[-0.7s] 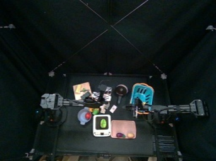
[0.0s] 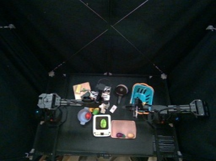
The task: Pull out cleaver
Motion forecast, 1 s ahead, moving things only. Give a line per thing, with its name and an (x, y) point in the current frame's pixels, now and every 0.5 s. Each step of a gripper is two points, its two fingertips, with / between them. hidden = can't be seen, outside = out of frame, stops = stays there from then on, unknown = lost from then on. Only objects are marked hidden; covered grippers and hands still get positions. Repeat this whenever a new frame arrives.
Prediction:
black cleaver: (92, 105) (89, 107) (87, 110)
left gripper: (97, 105)/(99, 106) (95, 107)/(97, 107) (93, 109)/(95, 109)

